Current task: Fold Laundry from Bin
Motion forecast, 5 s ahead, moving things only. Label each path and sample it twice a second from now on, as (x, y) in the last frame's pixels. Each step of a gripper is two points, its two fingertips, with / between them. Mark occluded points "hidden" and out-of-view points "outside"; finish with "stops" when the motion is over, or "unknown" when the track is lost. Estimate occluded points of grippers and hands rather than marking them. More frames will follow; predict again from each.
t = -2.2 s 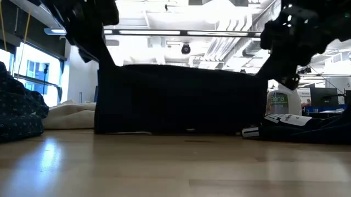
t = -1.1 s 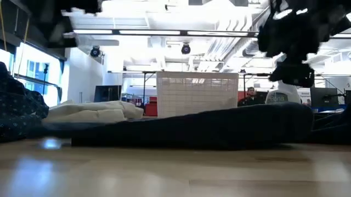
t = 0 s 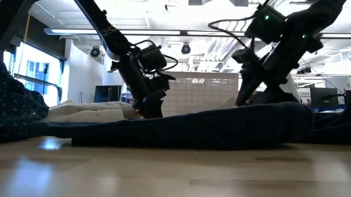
dark blue shorts: (184, 130) (184, 125) (200, 121) (200, 129) (200, 129) (201, 129) (206, 130) (217, 133) (197, 133) (173, 134) (177, 134)
navy garment with white print: (307, 129) (308, 129) (314, 126) stops
robot's left gripper: (159, 128)/(162, 128) (147, 108)/(147, 108) (142, 109)/(142, 109) (144, 86)/(148, 86) (142, 39)/(141, 32) (97, 89)/(96, 84) (127, 139)/(129, 139) (120, 96)/(120, 96) (114, 140)/(114, 140) (85, 93)/(85, 93) (118, 98)/(118, 98)
robot's right gripper: (238, 105)/(247, 114) (228, 78)/(229, 79) (235, 95)/(236, 95) (250, 78)/(256, 85) outside (258, 85)/(262, 90) (284, 134)/(286, 137) (273, 109)/(275, 113) (265, 114)/(267, 119) (247, 81)/(249, 87) (245, 128)/(248, 129)

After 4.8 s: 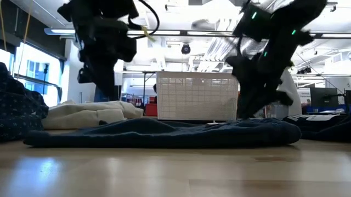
dark blue shorts: (173, 134) (183, 134) (194, 133) (204, 132) (199, 127) (193, 121) (179, 118) (175, 130) (171, 131) (170, 126) (170, 119)
robot's left gripper: (111, 96)/(111, 96) (117, 98)/(117, 98) (124, 78)/(116, 71) (107, 100)/(93, 91) (122, 119)/(106, 110) (97, 140)/(75, 138) (59, 144)/(57, 144) (51, 126)/(51, 126) (44, 120)/(44, 120) (83, 76)/(82, 76) (84, 77)/(84, 77)
robot's right gripper: (239, 116)/(243, 118) (234, 100)/(237, 102) (299, 100)/(279, 99) (282, 130)/(279, 129) (245, 91)/(245, 92) (246, 85)/(246, 85) (242, 85)/(242, 86) (310, 107)/(277, 112) (293, 133)/(284, 131) (304, 95)/(301, 96) (325, 149)/(283, 138)

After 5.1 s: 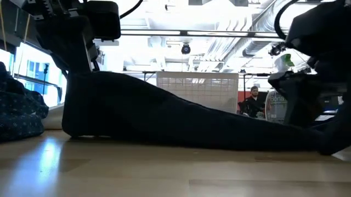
dark blue shorts: (170, 118) (186, 87) (185, 112) (190, 110) (193, 115) (200, 122) (200, 122) (202, 123) (203, 124) (200, 125) (194, 125)
robot's left gripper: (83, 77)/(83, 77) (109, 30)/(109, 30) (123, 89)/(123, 89) (112, 62)/(112, 62) (139, 99)/(139, 99) (145, 105)/(147, 103) (151, 85)/(152, 81) (156, 121)/(158, 120) (165, 101)/(166, 100) (144, 112)/(145, 111) (187, 121)/(188, 120)
robot's right gripper: (321, 158)/(287, 146) (306, 64)/(305, 65) (248, 95)/(248, 96) (266, 54)/(265, 56) (251, 98)/(252, 99) (252, 110)/(254, 113) (239, 76)/(240, 85) (249, 97)/(250, 103) (236, 94)/(239, 100) (241, 94)/(243, 98) (230, 125)/(231, 128)

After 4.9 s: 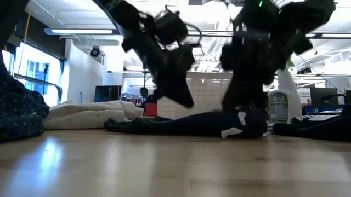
dark blue shorts: (193, 125) (200, 127) (200, 127) (201, 126) (201, 125) (202, 125) (187, 125) (178, 126) (180, 126) (186, 120) (201, 78)
robot's left gripper: (191, 106)/(191, 106) (181, 102)/(181, 102) (175, 100)/(175, 100) (173, 84)/(173, 84) (189, 73)/(189, 72) (218, 87)/(219, 78) (220, 116)/(217, 108) (199, 98)/(203, 96) (195, 97)/(198, 92) (204, 132)/(209, 128) (166, 43)/(170, 36)
robot's right gripper: (225, 105)/(226, 109) (229, 73)/(229, 74) (258, 95)/(258, 100) (254, 135)/(255, 137) (228, 100)/(228, 100) (236, 101)/(236, 101) (233, 98)/(233, 98) (254, 89)/(263, 102) (232, 111)/(254, 135) (226, 120)/(236, 130) (228, 41)/(229, 42)

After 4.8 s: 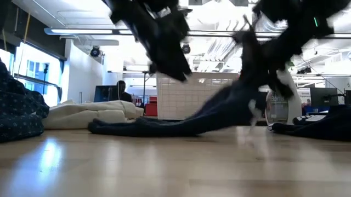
dark blue shorts: (192, 112) (215, 27) (216, 57) (214, 89) (216, 93) (203, 78) (200, 85) (200, 99) (203, 113) (212, 125) (212, 129)
robot's left gripper: (185, 80)/(189, 74) (147, 10)/(151, 3) (141, 11)/(145, 4) (140, 14)/(143, 7) (135, 17)/(139, 10) (139, 28)/(143, 22) (137, 24)/(140, 18) (134, 26)/(137, 21) (132, 38)/(135, 33) (162, 111)/(164, 110) (143, 112)/(144, 110)
robot's right gripper: (232, 94)/(233, 95) outside (213, 29)/(213, 29) (211, 59)/(211, 59) (222, 71)/(222, 71) (206, 25)/(206, 25) (202, 17)/(202, 17) (198, 83)/(197, 83) (243, 27)/(230, 41) (207, 97)/(207, 98) (241, 112)/(242, 112)

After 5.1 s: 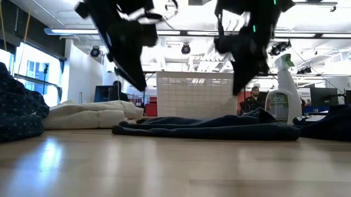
dark blue shorts: (210, 128) (210, 128) (212, 129) (222, 119) (226, 112) (221, 102) (214, 96) (205, 106) (213, 116) (218, 124) (218, 124)
robot's left gripper: (143, 92)/(144, 89) (133, 79)/(133, 77) (138, 98)/(138, 97) (139, 105)/(139, 105) (143, 126)/(137, 129) (144, 106)/(144, 106) (146, 60)/(146, 60) (150, 70)/(150, 70) (168, 90)/(168, 89) (138, 95)/(137, 88) (156, 119)/(160, 116)
robot's right gripper: (235, 96)/(235, 96) (242, 86)/(240, 89) (259, 126)/(253, 124) (259, 93)/(259, 93) (261, 77)/(261, 77) (270, 76)/(270, 76) (253, 51)/(253, 51) (240, 72)/(240, 72) (263, 81)/(262, 81) (276, 99)/(268, 99) (242, 87)/(241, 91)

